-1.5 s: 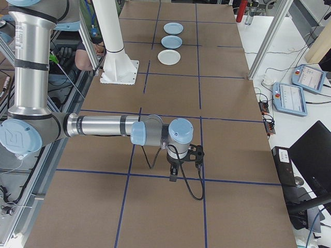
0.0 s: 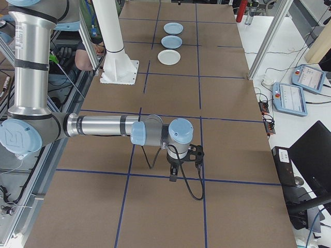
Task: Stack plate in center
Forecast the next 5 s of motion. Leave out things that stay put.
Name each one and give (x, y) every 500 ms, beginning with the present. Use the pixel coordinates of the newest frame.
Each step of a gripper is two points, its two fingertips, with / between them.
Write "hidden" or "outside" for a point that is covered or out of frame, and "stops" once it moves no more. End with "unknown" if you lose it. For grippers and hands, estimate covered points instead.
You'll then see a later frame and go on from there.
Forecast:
light blue plate: (173, 28) (173, 28) (173, 28) (173, 28) (171, 28) (170, 28) (169, 27) (171, 28) (174, 29) (174, 32) (173, 36)
right gripper: outside outside (174, 23)/(174, 21) (174, 23)/(174, 22) (173, 24)/(173, 23) (173, 24)/(173, 23) (171, 23)/(171, 22) (173, 23)/(173, 22) (175, 24)/(175, 23) (174, 26)/(174, 25) (173, 31)/(173, 30)

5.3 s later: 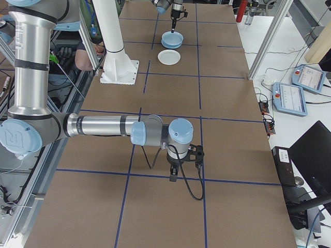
white plate: (169, 57) (169, 57) (169, 57) (169, 57) (169, 57) (169, 57) (169, 57) (170, 58) (171, 52) (172, 46) (173, 40)
right gripper: (172, 33)/(172, 32) (173, 32)/(173, 31) (173, 32)/(173, 30) (170, 40)/(170, 38) (167, 48)/(167, 45) (168, 51)/(168, 49) (168, 53)/(168, 51) (166, 53)/(166, 52) (167, 46)/(167, 45) (169, 40)/(169, 39) (171, 35)/(171, 34)

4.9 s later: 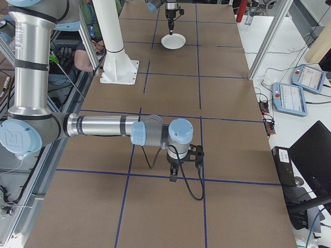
right gripper: (171, 35)/(171, 34) (171, 34)/(171, 32) (172, 32)/(172, 31) (172, 33)/(172, 32) (172, 32)/(172, 31) (175, 29)/(175, 27) (178, 25)/(178, 23) outside outside outside outside

